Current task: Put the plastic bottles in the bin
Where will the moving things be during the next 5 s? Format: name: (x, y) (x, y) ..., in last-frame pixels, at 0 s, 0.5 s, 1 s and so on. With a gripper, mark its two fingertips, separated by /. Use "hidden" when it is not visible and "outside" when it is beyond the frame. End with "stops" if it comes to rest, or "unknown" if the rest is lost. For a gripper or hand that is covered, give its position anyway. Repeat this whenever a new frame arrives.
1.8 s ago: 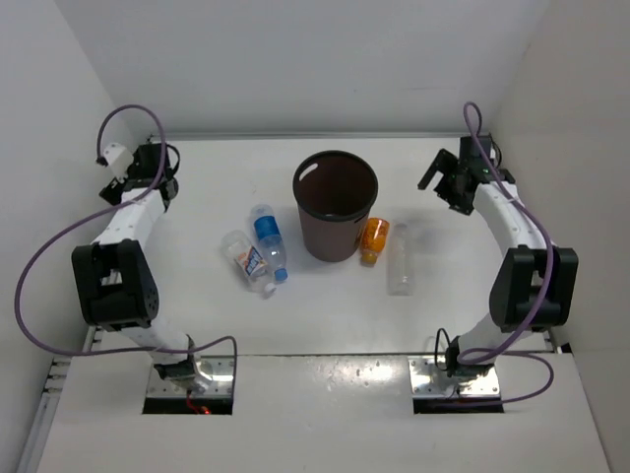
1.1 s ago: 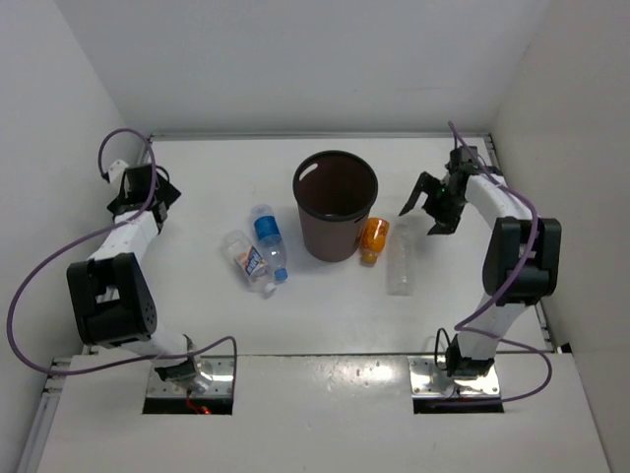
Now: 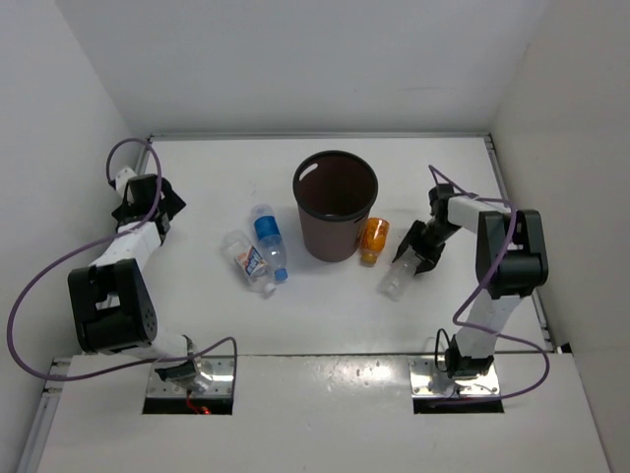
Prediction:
clear unlabelled bottle: (406, 267) (421, 201) (415, 111) (348, 165) (342, 197) (343, 211) (346, 210) stops
clear bottle with white cap and printed label: (248, 262) (248, 262) (248, 262) (248, 262) (248, 262) (248, 262) (247, 267) (236, 223) (236, 138) (315, 122) (327, 181)
robot's left gripper: (147, 226)/(172, 205) (152, 228)/(176, 205) (160, 222)/(183, 199) (174, 223)/(195, 199) (205, 235)/(226, 211) (218, 249)/(245, 230) (232, 271)/(255, 253) (229, 256)/(249, 241) (217, 127)/(240, 113) (311, 95)/(340, 95) (322, 144)/(358, 151)
robot's right gripper: (395, 263)/(410, 274) (415, 193)/(431, 206) (404, 101)/(423, 113) (331, 162)/(357, 164) (319, 150)/(357, 150) (322, 154)/(360, 153) (331, 160)/(370, 160) (333, 161)/(371, 161) (356, 153)/(395, 162) (405, 152)/(440, 174) (408, 176)/(440, 199)

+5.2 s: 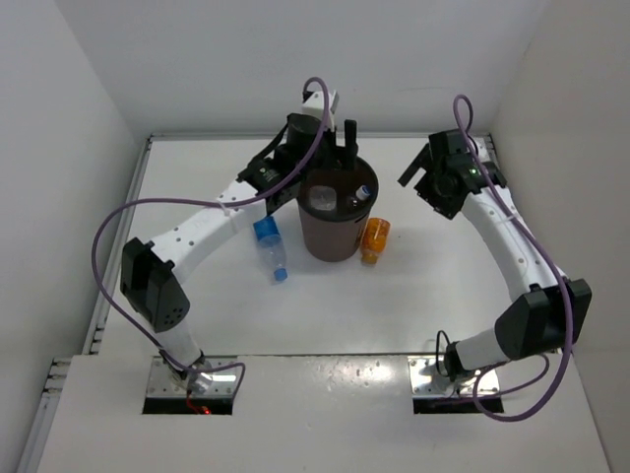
clear bottle with white cap and printed label: (324, 204) (331, 214) stops
robot's left gripper: (320, 141)/(357, 147) (238, 137)/(277, 125) (183, 170)/(210, 149) (174, 181)/(199, 161) (178, 182)/(204, 163) (180, 183)/(206, 165) (180, 182)/(207, 165) (181, 182)/(208, 165) (184, 181)/(211, 164) stops
robot's right gripper: (406, 184)/(436, 207) (399, 200)/(429, 222) (417, 204)/(449, 225) (413, 211)/(445, 232) (405, 223)/(435, 244) (399, 221)/(428, 243) (407, 218)/(436, 240) (414, 218)/(443, 242) (417, 221)/(446, 245) (418, 227)/(446, 251) (422, 229)/(450, 254)

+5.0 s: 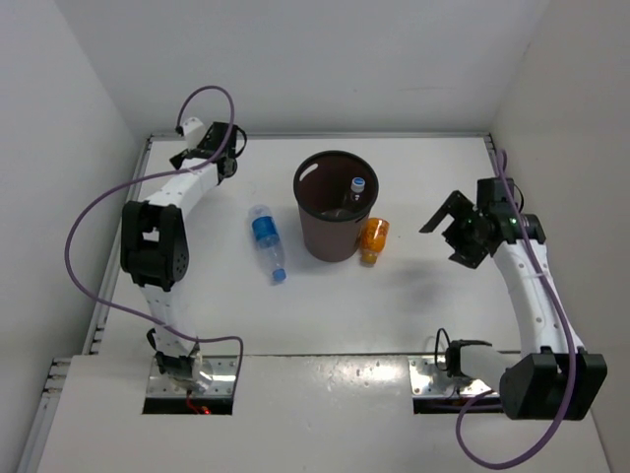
robot's left gripper: (188, 183)/(214, 166) (190, 187)/(215, 169) (192, 190)/(217, 172) (190, 213)/(215, 196) (188, 214)/(213, 195) (189, 214)/(213, 194) (188, 213)/(211, 192) (185, 211)/(208, 189) (187, 204)/(212, 184) (206, 216)/(232, 198) (229, 220)/(255, 203)
robot's right gripper: (423, 230)/(451, 256) (428, 236)/(456, 263) (432, 242)/(461, 269) (435, 245)/(464, 273) (435, 247)/(464, 274) (431, 250)/(460, 277) (427, 253)/(454, 280) (423, 248)/(448, 276) (412, 250)/(435, 276) (387, 229)/(409, 252) (367, 223)/(390, 243)

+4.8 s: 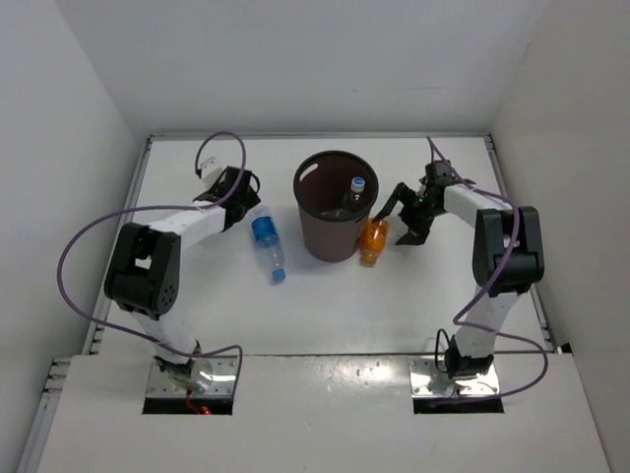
small orange bottle: (373, 239) (376, 251) (390, 254) (403, 186) (374, 161) (330, 186) (320, 196) stops
bottle with blue label and blue cap: (268, 242) (267, 246) (267, 249) (267, 250) (269, 250) (269, 250) (270, 250) (270, 249) (262, 205) (283, 136) (310, 141)
robot's left gripper: (221, 218)/(247, 201) (228, 229)/(254, 211) (229, 231)/(254, 213) (229, 232)/(255, 214) (229, 229)/(256, 213) (235, 227)/(262, 212) (240, 227)/(268, 213) (256, 248)/(280, 236) (250, 224)/(268, 215) (238, 99)/(256, 85) (313, 149)/(335, 149)
robot's right gripper: (374, 222)/(396, 243) (369, 239)/(383, 253) (382, 244)/(399, 258) (429, 137)/(449, 153) (354, 122)/(377, 128) (310, 148)/(344, 150) (369, 107)/(410, 117) (371, 126)/(411, 136) (381, 140)/(421, 152) (393, 136)/(432, 150) (396, 135)/(433, 151)

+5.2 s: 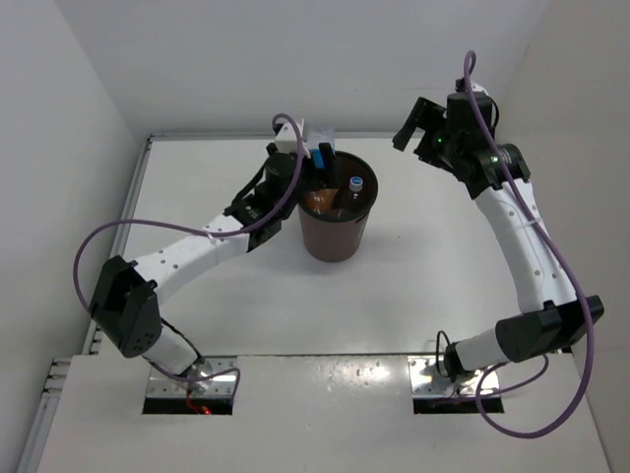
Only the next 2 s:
bottle with blue label and blue cap: (322, 168) (332, 178) stops
robot's left gripper: (307, 159)/(341, 161) (278, 130)/(318, 127) (167, 207)/(196, 186) (172, 224)/(204, 212) (168, 236)/(196, 215)
robot's right gripper: (397, 138)/(433, 154) (400, 138)/(435, 154) (405, 136)/(441, 151) (400, 160)/(435, 173) (408, 194)/(443, 207)

